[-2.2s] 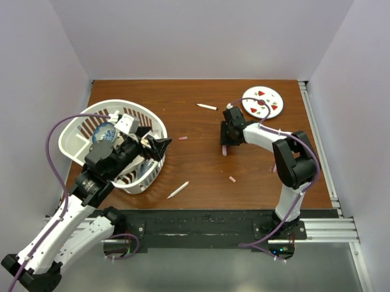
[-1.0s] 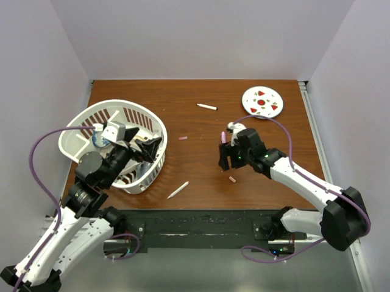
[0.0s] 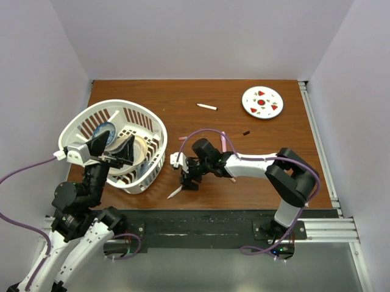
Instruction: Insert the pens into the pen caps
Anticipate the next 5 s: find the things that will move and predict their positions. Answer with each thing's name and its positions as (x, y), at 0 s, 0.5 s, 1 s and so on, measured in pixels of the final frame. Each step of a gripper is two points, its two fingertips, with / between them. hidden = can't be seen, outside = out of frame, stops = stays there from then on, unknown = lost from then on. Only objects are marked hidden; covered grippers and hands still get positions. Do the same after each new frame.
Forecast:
white pen with peach tip: (178, 190) (178, 190) (180, 184) (197, 181) (203, 176) (205, 160) (204, 154) (201, 152) (199, 152) (198, 154) (178, 137)
robot's left gripper: (109, 130)/(132, 134) (108, 131)/(132, 134) (106, 131)/(129, 134) (116, 129)/(138, 132) (141, 134)/(159, 135) (164, 142)/(177, 143) (188, 147)/(196, 150) (196, 148)/(202, 152) (200, 149)/(203, 150) (201, 152)/(201, 152) (180, 131)/(181, 132)
robot's right gripper: (182, 188)/(181, 174) (181, 192)/(180, 180) (184, 183)/(184, 182) (204, 184)/(204, 184) (206, 181)/(207, 181) (207, 166)/(208, 166) (206, 160)/(206, 160) (203, 159)/(203, 159) (201, 158)/(201, 158) (201, 163)/(206, 161) (227, 170)/(237, 173)

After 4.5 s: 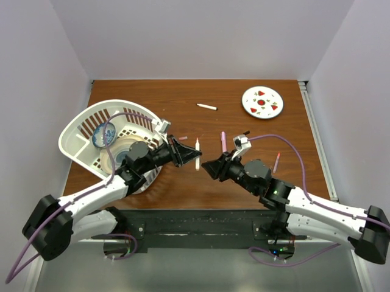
white pen with peach tip: (197, 154) (177, 135) (170, 139) (169, 139) (168, 139) (167, 138) (165, 137) (158, 136) (154, 135) stops
peach pen cap: hidden hidden (232, 179) (232, 179) (231, 180) (223, 187) (208, 205) (208, 205) (208, 206) (213, 204) (225, 178)
robot's left gripper: (200, 151)/(201, 152) (179, 132)/(180, 132) (172, 136)/(173, 136) (172, 136)/(172, 136) (171, 136)/(171, 136) (170, 135)/(170, 135) (167, 134)/(168, 134) (159, 133)/(160, 133) stops
robot's right gripper: (203, 163)/(207, 162) (228, 170)/(237, 173) (234, 169)/(240, 176) (234, 172)/(238, 179) (233, 176)/(237, 182) (234, 179)/(236, 182) (226, 174)/(233, 176) (208, 190)/(217, 190) (206, 201)/(215, 201) (211, 200)/(212, 200) (225, 173)/(226, 173)

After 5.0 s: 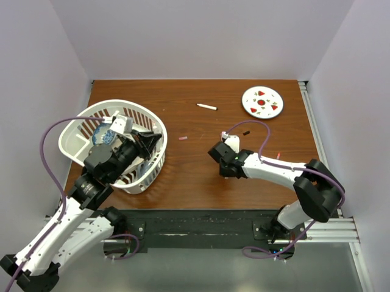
white pen with peach tip: (155, 135) (156, 136) (157, 136) (161, 138) (181, 144) (198, 158) (206, 162) (206, 162) stops
peach pen cap: (226, 176) (227, 176) (227, 176) hidden hidden (220, 144) (218, 139) (214, 140) (213, 144) (213, 148) (213, 148)
robot's left gripper: (159, 133)/(159, 133) (159, 133)/(160, 134) (159, 133)/(160, 134) (162, 135)/(163, 135) (184, 142)/(185, 142) (202, 156)/(202, 157) (210, 161)/(210, 161) stops
robot's right gripper: (226, 171)/(227, 171) (223, 171)/(227, 171) (224, 174)/(228, 174) (226, 174)/(226, 174) (225, 163)/(225, 163) (221, 144)/(221, 144) (219, 138)/(219, 138) (215, 138)/(215, 138) (213, 142)/(213, 142) (213, 148)/(213, 148) (211, 153)/(213, 152)

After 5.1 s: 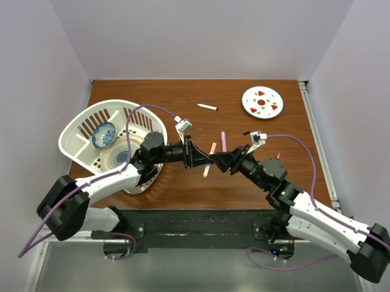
white pen with peach tip: (209, 162) (204, 165) (204, 166) (204, 170) (204, 175) (202, 176) (197, 173) (196, 172) (198, 156) (207, 129) (206, 137)
peach pen cap: (213, 147) (207, 153) (207, 154) (207, 158) (208, 163) (208, 164) (204, 162) (199, 159) (201, 142) (207, 116) (206, 123)
robot's left gripper: (213, 160)/(213, 160) (209, 162)/(209, 163) (208, 164)/(208, 165) (207, 170)/(207, 170) (207, 173)/(207, 174) (207, 173)/(207, 173) (203, 168)/(203, 168) (200, 171)/(200, 172) (197, 148)/(197, 148) (206, 122)/(207, 123) (204, 136)/(205, 136)
robot's right gripper: (210, 156)/(215, 154) (208, 147)/(217, 144) (204, 145)/(209, 143) (204, 152)/(204, 152) (205, 159)/(206, 159) (204, 159)/(204, 159) (200, 156)/(201, 156) (194, 160)/(195, 160) (193, 165)/(202, 161) (221, 172)/(235, 166) (228, 182)/(244, 176)

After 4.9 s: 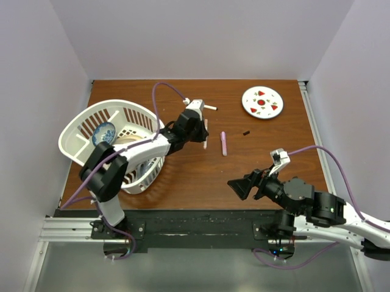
white pen with peach tip: (205, 135) (207, 141) (208, 144) (211, 144) stops
peach pen cap: (206, 123) hidden hidden (211, 135) stops
robot's left gripper: (206, 134)/(207, 134) (207, 139)/(208, 139) (208, 141)/(211, 141) (201, 139)/(214, 139) (172, 128)/(193, 129) (148, 133)/(170, 138) (147, 136)/(169, 142) (146, 136)/(168, 142) (145, 135)/(167, 141) stops
robot's right gripper: (228, 181)/(243, 175) (229, 184)/(245, 179) (228, 185)/(246, 181) (238, 171)/(259, 170) (236, 136)/(257, 142) (207, 112)/(225, 109) (206, 105)/(221, 99) (204, 111)/(216, 104) (212, 114)/(215, 112) (209, 115)/(214, 113) (210, 113)/(210, 112)

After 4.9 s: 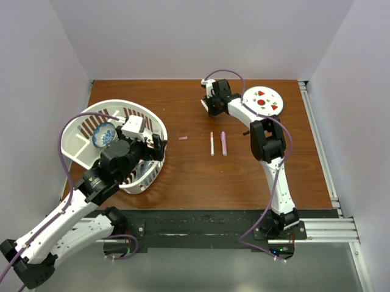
white pen with black tip: (206, 108) (204, 110) (210, 121) (213, 129) (212, 132) (210, 134) (192, 133) (172, 138) (170, 139) stops
robot's left gripper: (143, 135)/(165, 140) (155, 137)/(174, 142) (187, 131)/(199, 134) (206, 130)/(213, 134) (212, 133)/(216, 135) (216, 136)/(216, 137) (193, 129)/(193, 130) (174, 138)/(174, 138) (172, 140)/(172, 140) stops
robot's right gripper: (210, 112)/(210, 112) (207, 120)/(207, 120) (215, 137)/(215, 137) (216, 143)/(216, 143) (213, 146)/(213, 146) (209, 150)/(214, 148) (229, 138)/(241, 142) (238, 130)/(252, 131) (236, 129)/(251, 125) (237, 132)/(248, 129) (239, 138)/(248, 136)

